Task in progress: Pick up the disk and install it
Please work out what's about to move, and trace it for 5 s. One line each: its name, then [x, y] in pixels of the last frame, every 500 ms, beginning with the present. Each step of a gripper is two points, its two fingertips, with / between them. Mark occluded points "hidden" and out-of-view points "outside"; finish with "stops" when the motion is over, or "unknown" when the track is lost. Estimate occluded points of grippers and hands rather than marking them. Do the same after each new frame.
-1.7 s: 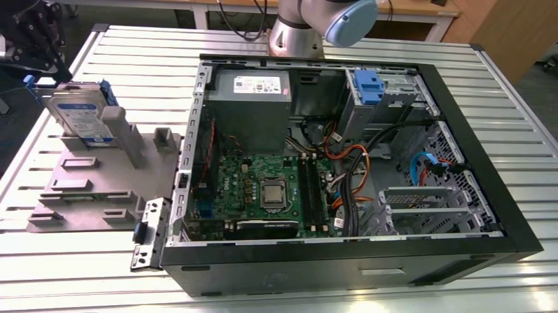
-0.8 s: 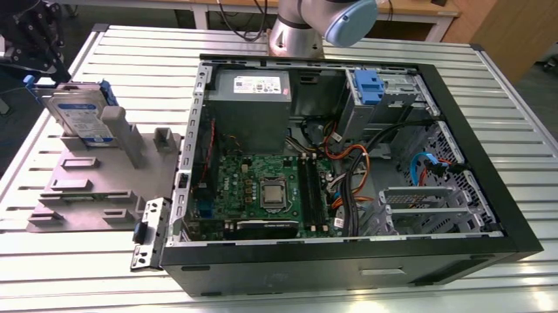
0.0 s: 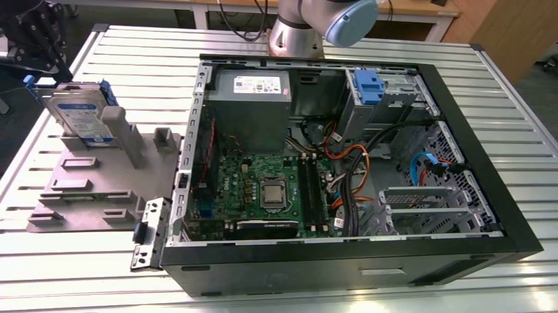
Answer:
black robot gripper: [66, 82]/[68, 79] [67, 83]/[69, 80] [67, 83]/[69, 81] [67, 83]/[69, 81] [67, 83]/[69, 81] [67, 84]/[69, 80] [65, 85]/[70, 77] [62, 90]/[72, 72] [59, 93]/[74, 70] stops

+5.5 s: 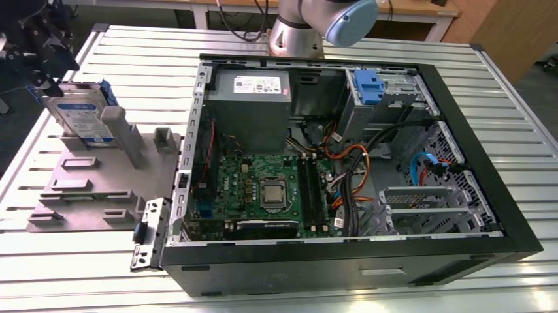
black robot gripper: [58, 96]/[76, 70] [60, 99]/[77, 72] [63, 101]/[78, 74] [65, 103]/[78, 76] [67, 106]/[79, 79] [68, 107]/[80, 80] [69, 108]/[81, 81] [70, 109]/[82, 83] [71, 110]/[82, 84] stops

